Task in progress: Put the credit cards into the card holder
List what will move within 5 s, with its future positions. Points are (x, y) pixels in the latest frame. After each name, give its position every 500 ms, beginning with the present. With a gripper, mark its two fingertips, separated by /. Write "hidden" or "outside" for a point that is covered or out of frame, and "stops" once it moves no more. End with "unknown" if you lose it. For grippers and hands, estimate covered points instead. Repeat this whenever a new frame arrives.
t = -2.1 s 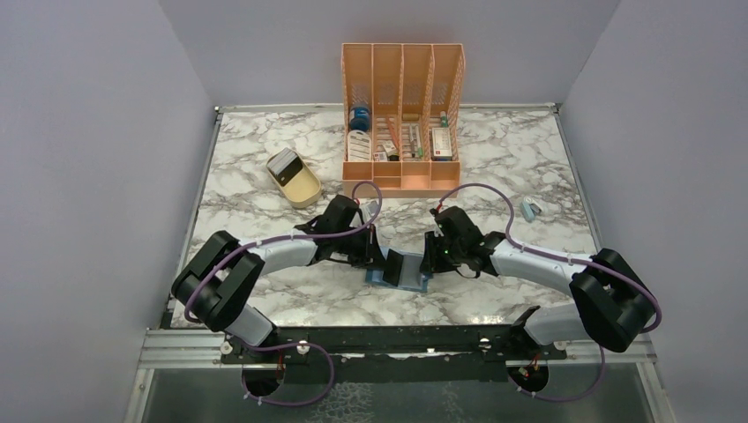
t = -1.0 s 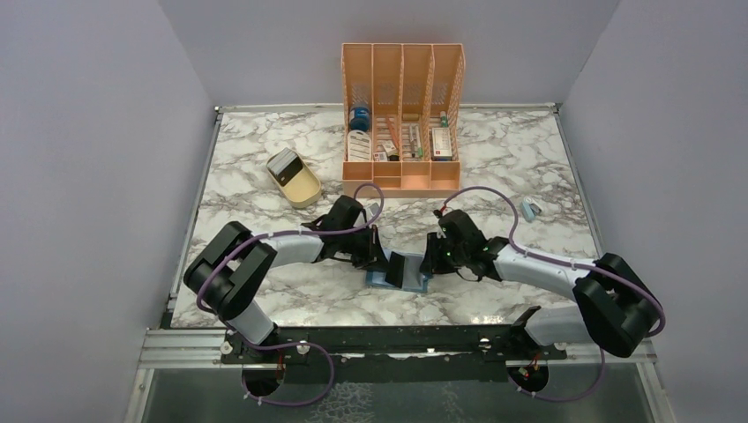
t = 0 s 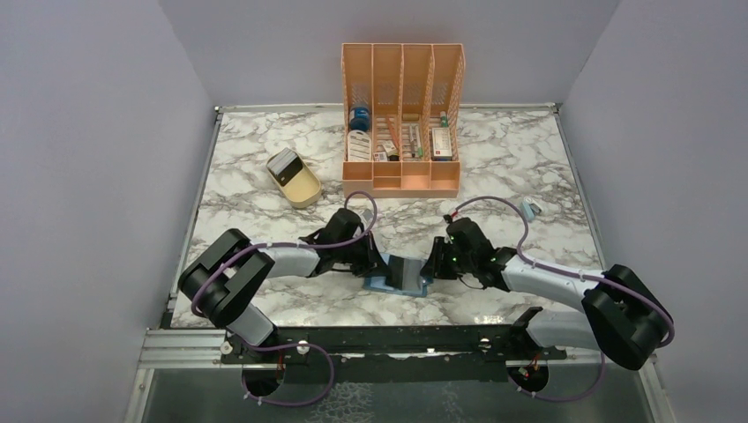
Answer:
robot's left gripper: (390, 271)/(390, 271) (395, 274)/(395, 274) (394, 274)/(401, 272) (392, 273)/(401, 271) (397, 274)/(400, 273) (398, 275)/(402, 274) (398, 270)/(404, 270) (397, 266)/(403, 265) (395, 270)/(401, 269) (392, 265)/(400, 264) (357, 214)/(369, 215)
robot's right gripper: (421, 272)/(427, 273) (421, 273)/(427, 273) (423, 276)/(431, 277) (423, 278)/(433, 279) (418, 278)/(427, 280) (417, 276)/(423, 276) (417, 266)/(428, 265) (421, 273)/(434, 272) (431, 275)/(442, 274) (437, 258)/(449, 257) (418, 265)/(437, 263)

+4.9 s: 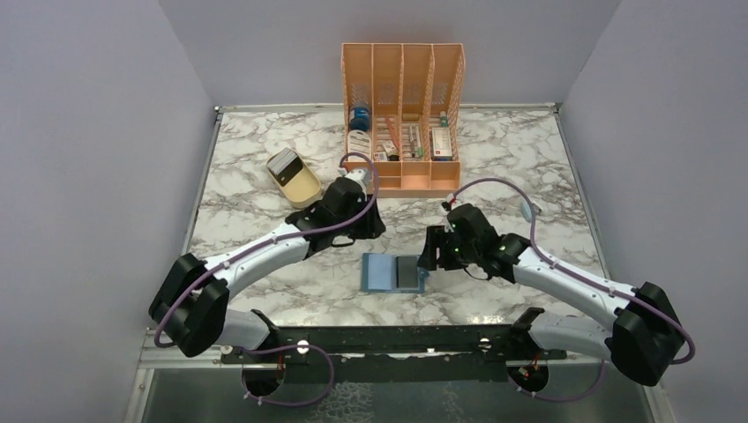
black credit card with chip: (289, 171) hidden hidden hidden hidden hidden hidden hidden hidden hidden (316, 166)
robot's left gripper: (373, 228)/(384, 228) (308, 187)/(322, 189) (285, 190)/(301, 195) (276, 167)/(290, 175) (273, 161)/(285, 169) (273, 161)/(285, 169) (274, 163)/(285, 171) (275, 160)/(283, 166) (277, 163)/(279, 164) (282, 165)/(282, 165) (296, 160)/(296, 160)

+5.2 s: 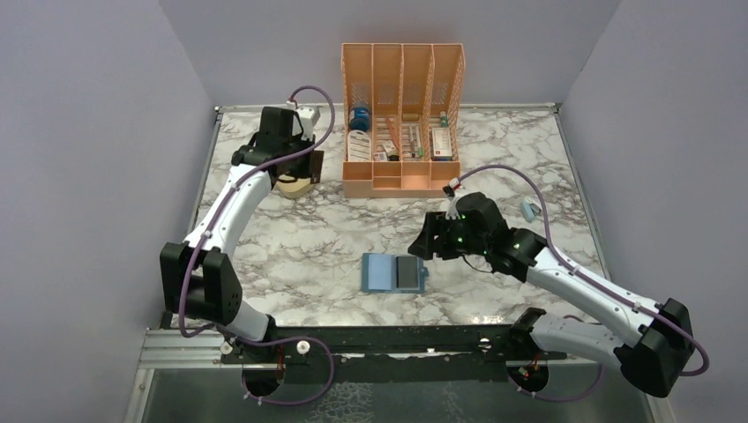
black credit card with chip: (316, 166) (356, 210) (377, 241) (384, 251) (389, 255) (395, 262) (399, 270) stops
robot's left gripper: (314, 169)/(314, 169) (350, 212)/(350, 212) (368, 244)/(368, 244) (378, 252)/(378, 252) (378, 247)/(380, 250) (371, 246)/(373, 246) (368, 265)/(368, 265) stops
robot's right gripper: (409, 249)/(427, 248) (398, 239)/(412, 239) (396, 229)/(404, 229) (394, 238)/(400, 238) (397, 241)/(398, 241) (403, 251)/(404, 251) (403, 258)/(404, 258) (406, 254)/(407, 254) (407, 251)/(408, 251) (408, 256)/(409, 257) (409, 259)/(410, 259)

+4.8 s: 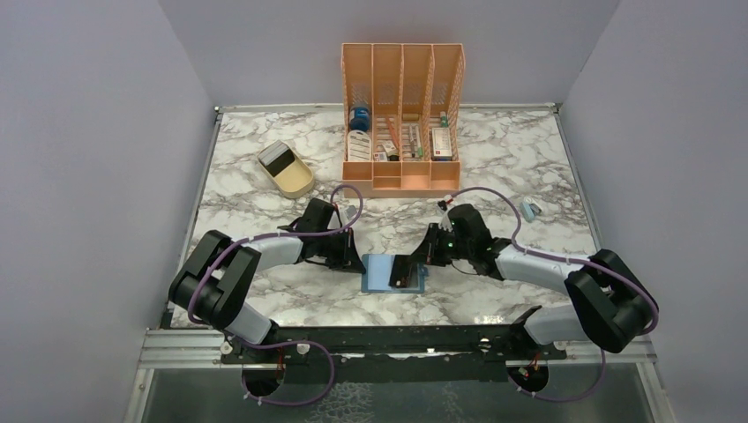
black credit card with chip: (401, 271) (400, 272) (399, 273) (398, 273) (395, 272) (395, 272) (394, 272) (388, 272) (385, 272) stops
robot's right gripper: (409, 258)/(410, 259) (408, 261)/(409, 261) (405, 263)/(406, 263) (402, 260)/(403, 260) (401, 256)/(412, 258) (400, 262)/(413, 265) (395, 265)/(407, 268) (384, 266)/(396, 269) (389, 269)/(397, 271) (390, 271)/(399, 272) (386, 274)/(390, 274)

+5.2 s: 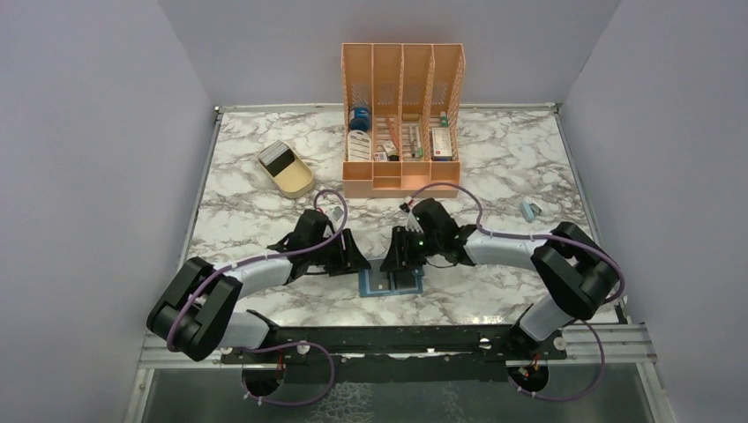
robot's left gripper: (359, 269)/(370, 265) (357, 271)/(368, 266) (358, 269)/(369, 264) (360, 265)/(371, 259) (361, 261)/(371, 255) (355, 269)/(366, 263) (354, 270)/(366, 265) (356, 269)/(368, 263) (364, 263)/(374, 255) (382, 260)/(390, 252) (388, 262)/(396, 257)
robot's right gripper: (382, 269)/(390, 269) (402, 264)/(419, 263) (406, 271)/(423, 268) (417, 269)/(423, 268) (421, 272)/(428, 271) (425, 268)/(431, 267) (427, 267)/(433, 266) (431, 270)/(433, 270) (429, 275)/(430, 274) (423, 273)/(425, 273) (421, 270)/(423, 270)

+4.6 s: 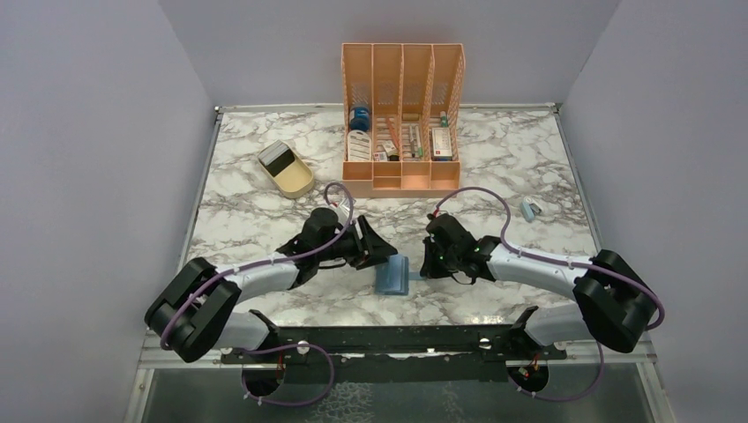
robot's right gripper: (422, 272)/(424, 272) (421, 270)/(422, 270) (414, 268)/(418, 268) (400, 270)/(406, 270) (410, 267)/(419, 268) (408, 272)/(419, 274) (403, 272)/(413, 273) (402, 268)/(416, 269) (396, 271)/(407, 272) (402, 272)/(410, 272) (403, 273)/(407, 273)

